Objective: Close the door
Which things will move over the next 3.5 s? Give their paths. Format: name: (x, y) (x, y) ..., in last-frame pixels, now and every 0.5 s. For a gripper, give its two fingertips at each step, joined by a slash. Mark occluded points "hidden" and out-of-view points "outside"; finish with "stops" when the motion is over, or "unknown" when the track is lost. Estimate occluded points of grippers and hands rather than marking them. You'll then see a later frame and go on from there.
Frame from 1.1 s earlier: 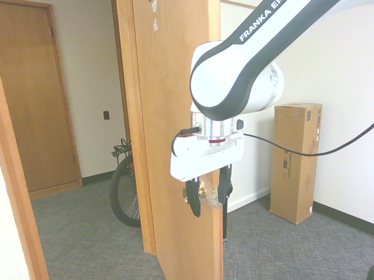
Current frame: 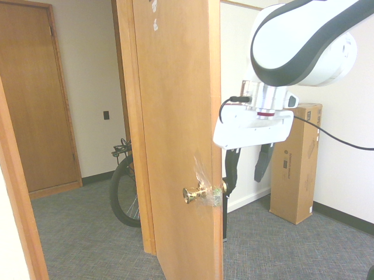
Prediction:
wooden door with brass knob: (182, 138) (182, 138) (182, 138) (181, 138) (169, 139) (109, 139) (101, 139) (94, 140)
robot gripper: (228, 195)/(257, 182) (238, 176)/(265, 169) (248, 156)/(273, 155) (226, 146)/(249, 150) (193, 150)/(215, 156) (89, 170)/(120, 171) (91, 153)/(120, 153) (92, 137)/(119, 135)

